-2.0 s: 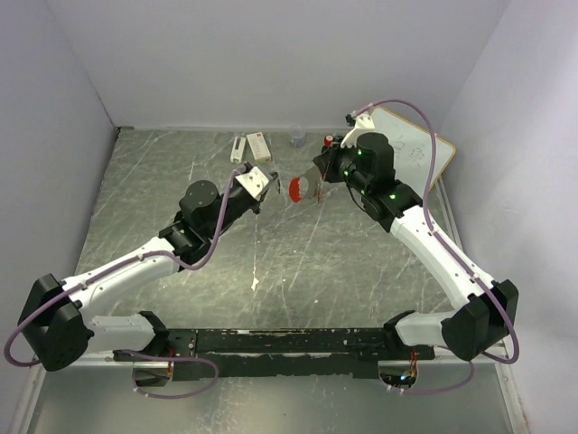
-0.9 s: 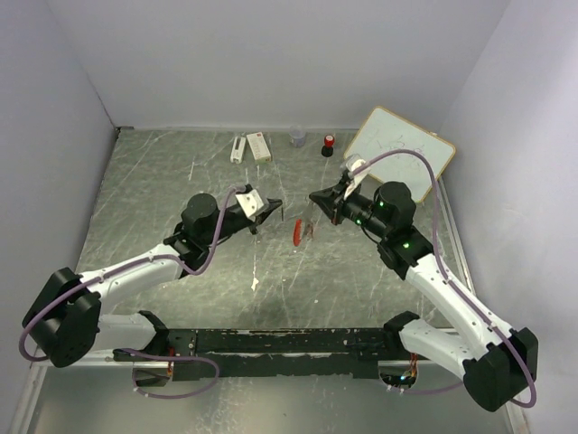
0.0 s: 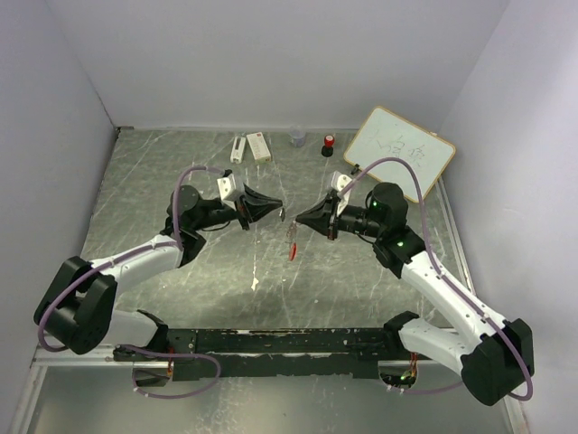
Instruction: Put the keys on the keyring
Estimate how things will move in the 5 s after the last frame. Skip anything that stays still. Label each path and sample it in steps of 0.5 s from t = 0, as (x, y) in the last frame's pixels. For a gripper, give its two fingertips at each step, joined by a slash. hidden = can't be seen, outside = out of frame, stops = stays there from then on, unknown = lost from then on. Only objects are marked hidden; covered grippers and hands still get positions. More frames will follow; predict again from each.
key with black tag: (283, 213) (284, 221) (287, 215) (285, 223) (284, 228) (286, 226) (285, 228) (285, 230) stops
robot's left gripper: (282, 203)/(282, 203) (284, 211)/(284, 211) (287, 205)/(287, 205) (287, 212)/(287, 212) (287, 218)/(287, 218) (289, 216)/(289, 216) (289, 218)/(289, 218) (291, 221)/(291, 221) stops

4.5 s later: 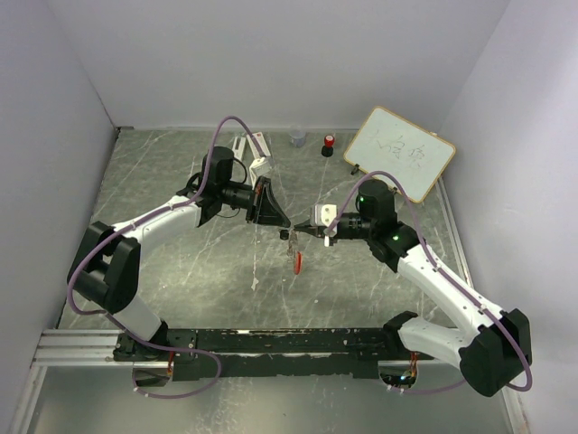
robot's left gripper: (290, 225)/(290, 225) (290, 225)/(290, 225) (291, 226)/(291, 226) (291, 225)/(291, 225) (290, 224)/(290, 224) (289, 220)/(289, 220) (286, 214)/(286, 214) (286, 215)/(286, 215) (288, 218)/(288, 218) stops

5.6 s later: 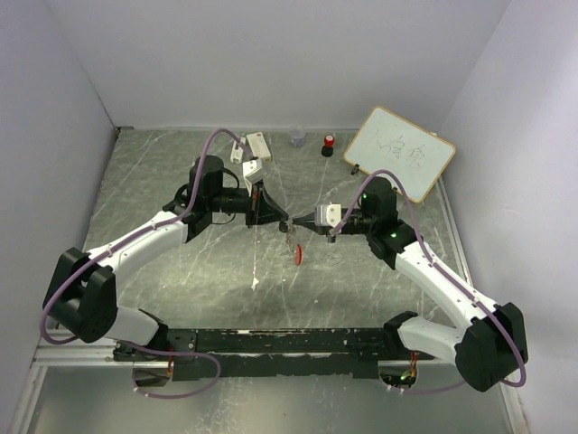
metal keyring holder with red handle: (294, 243) (294, 243) (293, 243) (294, 243) (294, 242) (293, 241) (294, 241) (303, 240) (314, 240) (319, 240) (320, 238)
key with black tag: (284, 226) (284, 226) (284, 226) (284, 227) (284, 227) (288, 255) (291, 278) stops
robot's left gripper: (288, 218)/(288, 218) (288, 218)/(288, 218) (289, 218)/(289, 218) (289, 219)/(289, 219) (290, 218)/(290, 218) (290, 218)/(290, 218) (289, 214)/(289, 214) (276, 226)/(277, 228) (290, 258)/(292, 262) (291, 267)/(293, 271) (290, 278)/(292, 283)
robot's right gripper: (292, 222)/(292, 220) (292, 221)/(292, 220) (292, 221)/(292, 219) (292, 220)/(292, 219) (292, 220)/(292, 218) (291, 219)/(291, 217) (293, 218)/(293, 216) (306, 219)/(306, 218) (321, 211)/(322, 209) (327, 212)/(328, 211) (329, 211)/(330, 210)

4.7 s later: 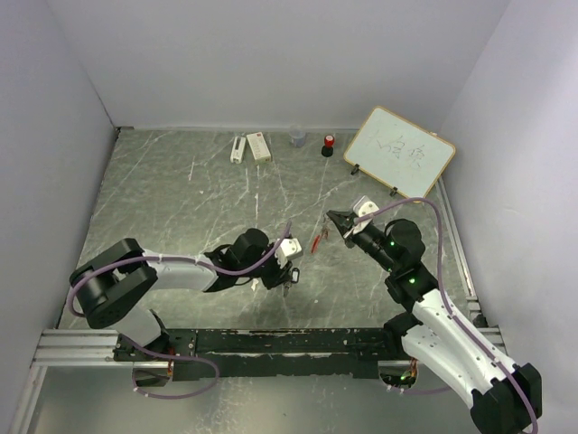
metal keyring holder with red handle: (320, 238) (320, 238) (320, 239) (312, 247) (303, 262) (296, 252) (291, 244) (294, 249) (316, 255) stops
key with black tag: (292, 278) (292, 278) (292, 278) (290, 258) (284, 227) (285, 230) (280, 228) (268, 222) (266, 222) (269, 227) (272, 230)
robot's left gripper: (291, 273)/(293, 278) (291, 279)/(293, 284) (293, 281)/(293, 281) (291, 258)/(291, 258) (284, 221)/(284, 221) (284, 223)/(284, 223) (278, 221)/(278, 221) (266, 214)/(266, 214) (264, 216)/(264, 216) (267, 220)/(267, 220) (270, 224)/(270, 224)
robot's right gripper: (328, 211)/(329, 210) (329, 212)/(330, 211) (329, 213)/(330, 212) (323, 219)/(324, 218) (305, 238)/(305, 237) (294, 238)/(294, 236) (292, 220)/(292, 218) (293, 226)/(293, 225) (300, 226)/(307, 220) (323, 225)/(336, 225) (335, 243)/(347, 246)

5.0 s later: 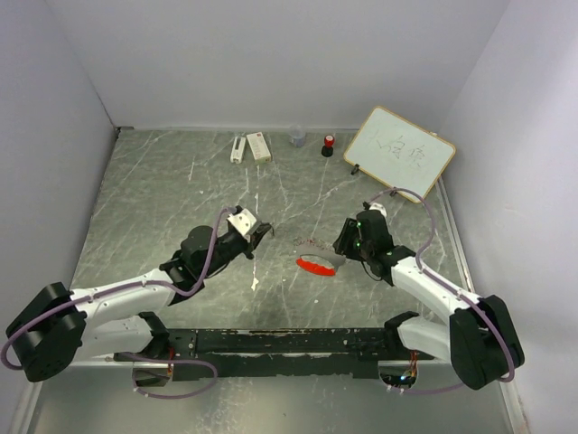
robot's right gripper: (335, 244)/(348, 247) (340, 252)/(353, 257) (342, 254)/(349, 256) (345, 257)/(346, 258) (343, 255)/(352, 258) (341, 254)/(349, 255) (342, 252)/(344, 252) (339, 245)/(346, 246) stops

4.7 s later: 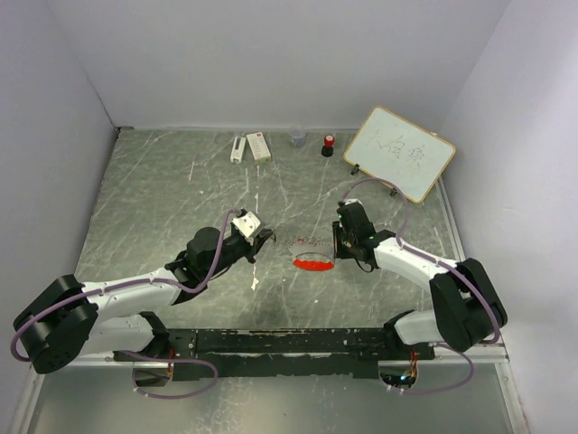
metal keyring holder with red handle: (312, 254) (311, 254) (309, 255) (307, 257) (306, 258) (306, 258) (294, 249) (285, 239) (284, 233) (281, 227) (278, 221)
key with black tag: (274, 236) (274, 236) (273, 237) (273, 238) (273, 239) (273, 239) (276, 240) (280, 234) (279, 227) (277, 226) (275, 224)
robot's left gripper: (272, 230)/(272, 230) (272, 230)/(272, 230) (272, 231)/(272, 231) (271, 232)/(271, 232) (271, 232)/(271, 232) (271, 232)/(271, 232) (272, 233)/(272, 233) (279, 228)/(279, 228) (279, 217)/(279, 217) stops
robot's right gripper: (335, 250)/(342, 250) (339, 248)/(340, 248) (335, 248)/(336, 248) (331, 257)/(333, 257) (330, 259)/(334, 260) (332, 260)/(333, 260) (320, 245)/(321, 246) (290, 227)/(290, 228) (280, 212)/(281, 212) (280, 206)/(281, 206) (280, 203)/(281, 203)

